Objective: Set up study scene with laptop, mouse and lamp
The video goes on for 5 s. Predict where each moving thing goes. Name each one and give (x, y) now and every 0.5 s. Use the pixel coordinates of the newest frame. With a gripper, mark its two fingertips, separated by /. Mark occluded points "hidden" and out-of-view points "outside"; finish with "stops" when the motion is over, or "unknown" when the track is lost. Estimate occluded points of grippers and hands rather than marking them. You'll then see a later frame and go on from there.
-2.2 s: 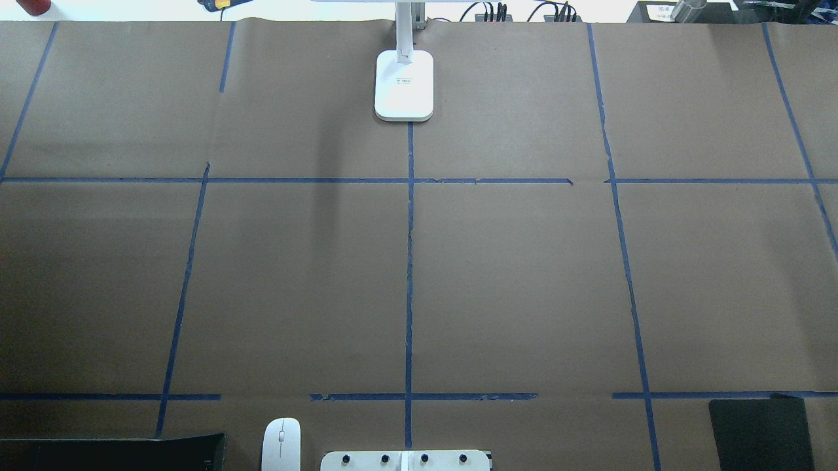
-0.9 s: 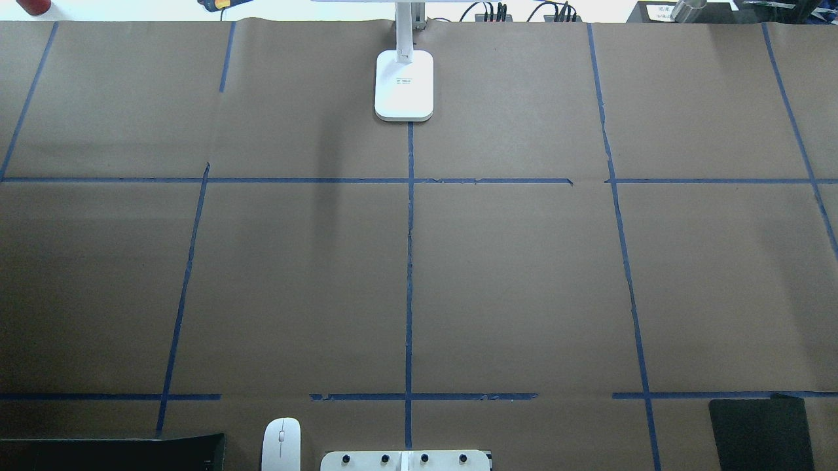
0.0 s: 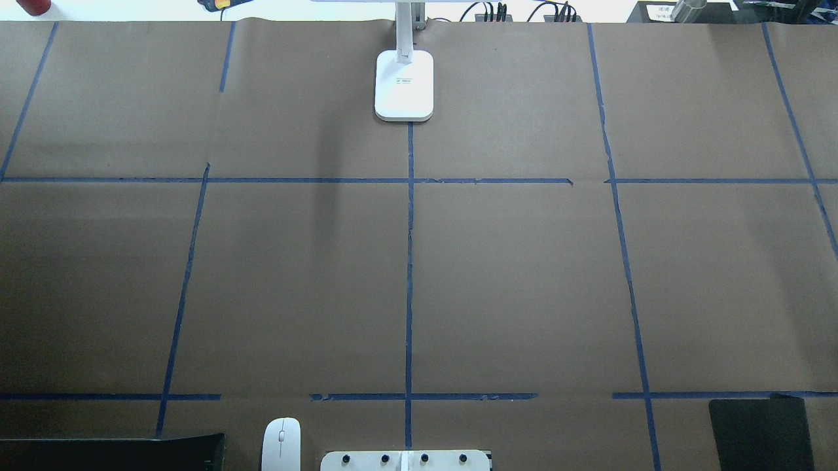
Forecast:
robot's left gripper: outside outside outside outside outside outside outside/(16, 299) (3, 427)/(64, 358) outside/(55, 401) outside/(43, 413) outside/(54, 427)

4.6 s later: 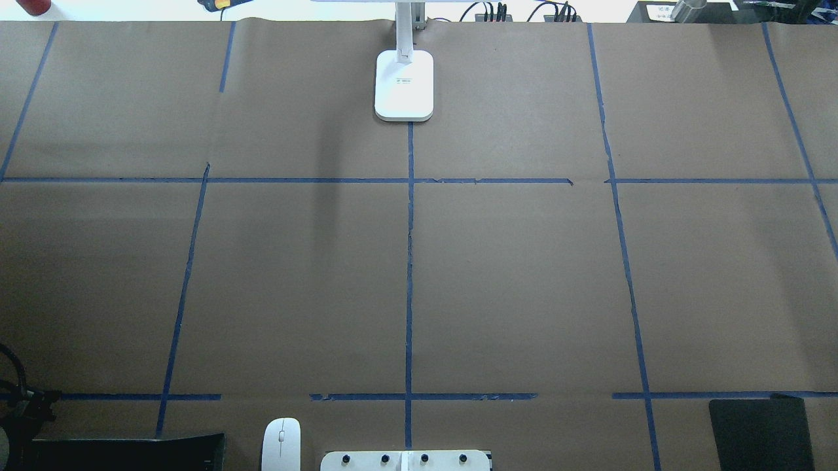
gray laptop: (111, 458) (111, 458) (112, 457) (112, 454) (111, 439) (104, 394) (144, 326) (209, 275) (273, 232) (308, 222) (344, 212)
robot's left gripper: outside/(45, 419) outside/(58, 426) outside/(59, 423) (52, 427)/(55, 421) (43, 394)/(44, 390) (15, 324)/(16, 320) (72, 251)/(73, 247) (160, 192)/(161, 189) (257, 147)/(257, 144) (327, 134)/(328, 131) (371, 132)/(371, 130)

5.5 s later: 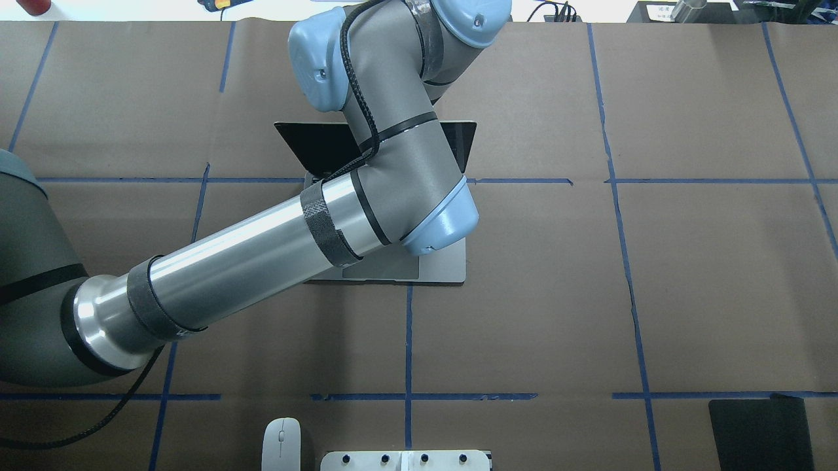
robot's left gripper: (379, 132)/(379, 129) (380, 131)/(379, 128) (382, 145)/(381, 111) (373, 157)/(378, 101) (324, 193)/(345, 137) (250, 254)/(296, 207) (235, 290)/(287, 247) (221, 334)/(280, 294) (225, 350)/(285, 311) stops
robot's right gripper: outside outside outside outside outside outside outside (837, 219)/outside (812, 260)/outside (792, 303)/outside (778, 339)/(835, 345)

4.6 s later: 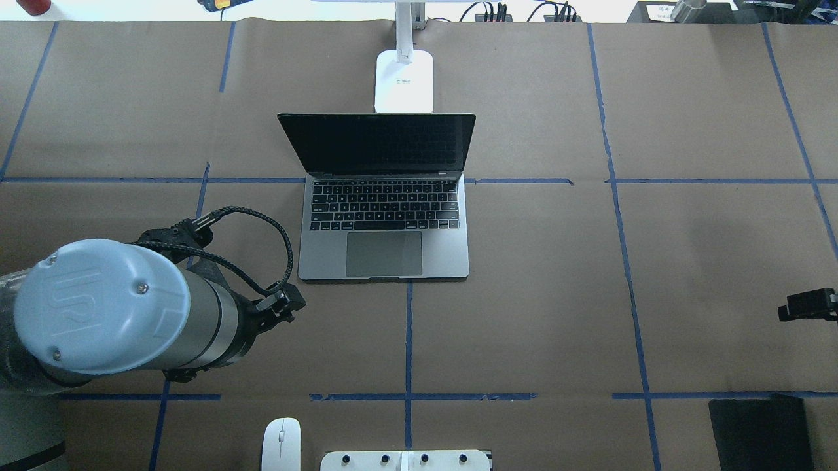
black mouse pad: (762, 438) (762, 438) (762, 438) (762, 438) (762, 438) (762, 438) (762, 438) (769, 438) (776, 437) (760, 435) (724, 430)
robot's right gripper: (785, 313)/outside (781, 346)/outside (781, 376)/outside (768, 401)/(823, 407) (766, 419)/(822, 425) (777, 433)/(834, 437) (782, 441)/(837, 444) (799, 446)/(833, 448) (821, 447)/(821, 447) (807, 444)/(808, 444) (767, 431)/(768, 431)

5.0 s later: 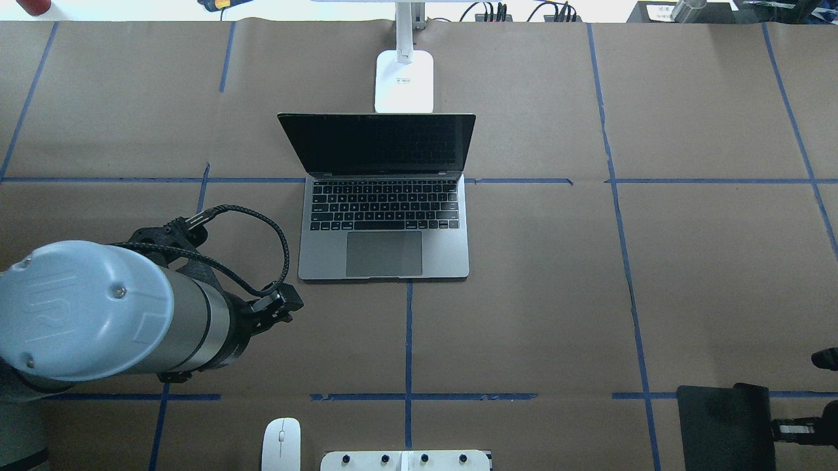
black mouse pad: (727, 432) (683, 404) (630, 347) (577, 297) (532, 256) (517, 241) (506, 228) (512, 226) stops
robot's left gripper: (223, 354)/(285, 315) (222, 353)/(284, 314) (217, 353)/(279, 314) (216, 351)/(278, 312) (215, 349)/(277, 310) (214, 347)/(276, 308) (212, 347)/(275, 310) (203, 357)/(270, 333) (226, 405)/(288, 397) (237, 435)/(297, 436) (252, 444)/(308, 447)
robot's right gripper: (771, 433)/(772, 433) (723, 397)/(724, 397) (669, 341)/(670, 341) (607, 279)/(607, 279) (554, 241)/(554, 241) (532, 224)/(533, 224) (529, 206)/(541, 206) (551, 171)/(595, 178) (598, 156)/(652, 162) (672, 159)/(728, 157) (749, 155)/(806, 147)

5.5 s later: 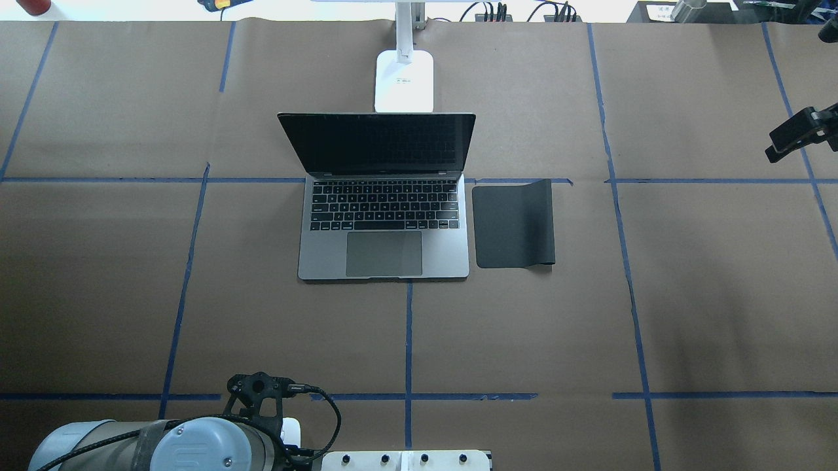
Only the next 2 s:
white computer mouse: (281, 446) (281, 446) (281, 446) (291, 405) (301, 361)
robot's left gripper: (253, 453)/(308, 457) (252, 455)/(307, 460) (261, 456)/(303, 459) (262, 440)/(300, 443) (259, 372)/(298, 375)
robot's right gripper: (772, 156)/(831, 145) (773, 156)/(832, 144) (773, 155)/(832, 144) (782, 155)/outside (833, 170)/outside

